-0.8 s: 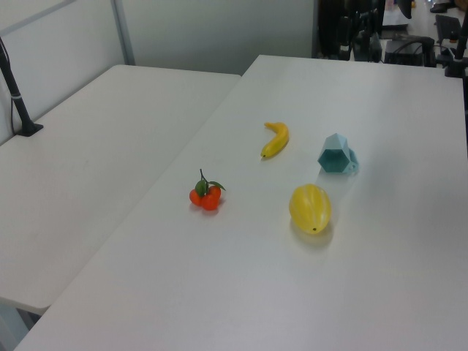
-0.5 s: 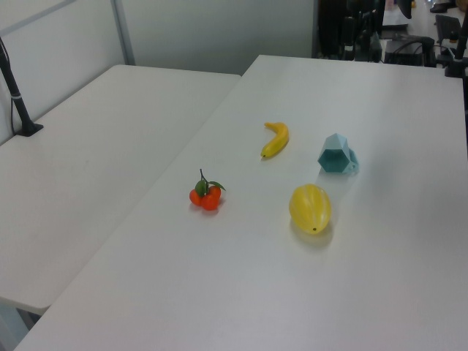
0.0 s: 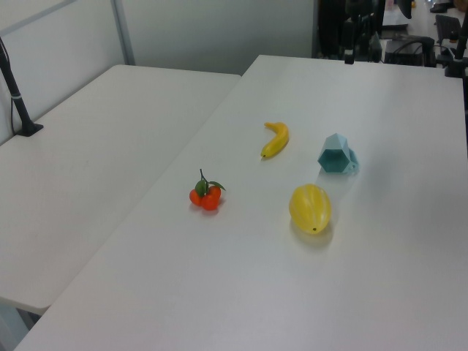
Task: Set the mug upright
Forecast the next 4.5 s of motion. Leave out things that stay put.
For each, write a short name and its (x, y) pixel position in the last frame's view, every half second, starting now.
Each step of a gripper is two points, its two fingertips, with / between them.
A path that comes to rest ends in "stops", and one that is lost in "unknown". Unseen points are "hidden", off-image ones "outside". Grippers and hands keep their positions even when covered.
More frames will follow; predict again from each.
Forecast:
teal faceted mug: (337, 155) (337, 155) (337, 155) (337, 155) (336, 154) (332, 147) (323, 144) (316, 138) (314, 146) (314, 146)
gripper: (367, 58)/(354, 66) (357, 86)/(350, 104) (348, 112)/(345, 136) (346, 137)/(343, 164) (343, 140)/(341, 154) (339, 133)/(339, 137) (334, 132)/(333, 134) (328, 127)/(327, 129) (329, 125)/(324, 131) (331, 110)/(320, 121)

